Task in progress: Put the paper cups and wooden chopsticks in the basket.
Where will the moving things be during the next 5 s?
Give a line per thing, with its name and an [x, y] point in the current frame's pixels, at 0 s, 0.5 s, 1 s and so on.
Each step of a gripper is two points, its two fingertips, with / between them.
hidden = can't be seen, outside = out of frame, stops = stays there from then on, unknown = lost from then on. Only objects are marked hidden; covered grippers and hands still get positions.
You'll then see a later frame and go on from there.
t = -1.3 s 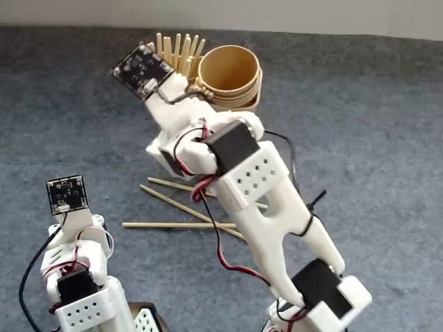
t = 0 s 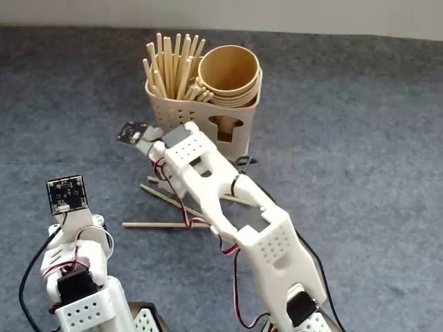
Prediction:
wooden chopstick: [208, 193] [202, 187] [197, 180] [192, 174] [174, 103] [160, 43] [171, 47] [172, 62] [172, 77] [173, 91] [173, 91]
right gripper: [173, 191]/[183, 179] [174, 181]/[183, 172] [175, 171]/[182, 164] [176, 161]/[181, 157] [156, 82]/[163, 79] [137, 10]/[147, 6] [156, 19]/[165, 16] [159, 69]/[169, 63] [162, 120]/[174, 111] [164, 170]/[178, 158] [165, 188]/[178, 176]

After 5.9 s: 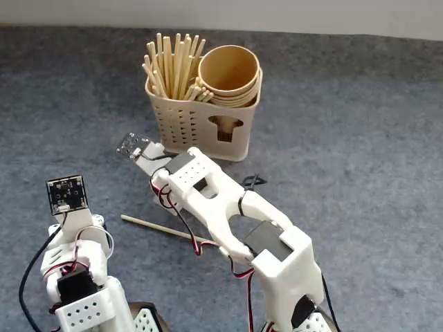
wooden chopstick: [204, 216] [207, 219] [198, 207] [183, 165] [176, 124] [174, 84] [176, 60] [181, 73] [184, 95] stops
right gripper: [178, 201]/[182, 196] [178, 202]/[182, 198] [180, 196]/[185, 192] [164, 154]/[170, 149] [152, 99]/[160, 92] [147, 48]/[156, 40] [152, 26]/[163, 19] [160, 34]/[175, 23] [157, 62]/[178, 49] [146, 129]/[167, 115] [153, 204]/[165, 188]

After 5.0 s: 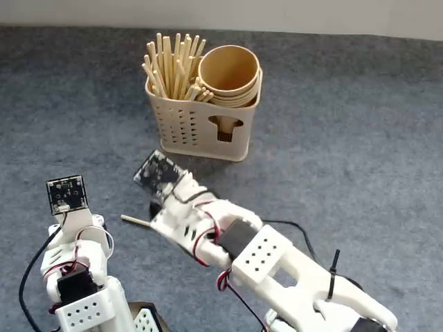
wooden chopstick: [183, 234] [183, 234] [183, 234] [190, 236] [202, 243] [204, 247] [202, 237] [191, 205] [158, 135] [162, 96] [165, 58]
right gripper: [153, 204]/[165, 188] [154, 231]/[163, 215] [159, 233]/[166, 221] [172, 232]/[175, 226] [187, 238]/[192, 230] [188, 240]/[192, 234] [187, 231]/[191, 226] [179, 200]/[183, 195] [148, 132]/[155, 127] [148, 86]/[156, 81] [148, 40]/[157, 35]

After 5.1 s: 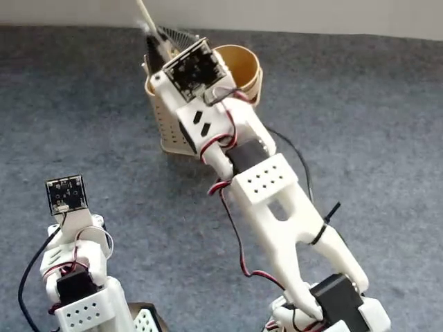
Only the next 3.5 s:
wooden chopstick: [166, 50] [187, 95] stops
left gripper: [75, 225]/[80, 223] [75, 225]/[80, 223] [75, 225]/[80, 223] [75, 225]/[80, 223] [77, 229]/[82, 227] [80, 235]/[85, 234] [82, 241]/[88, 240] [82, 241]/[88, 240]
right gripper: [148, 31]/[157, 26] [163, 41]/[196, 21] [188, 91]/[208, 79] [257, 143]/[262, 141] [260, 183]/[265, 181] [276, 213]/[281, 212] [294, 233]/[300, 233] [294, 234]/[300, 234]

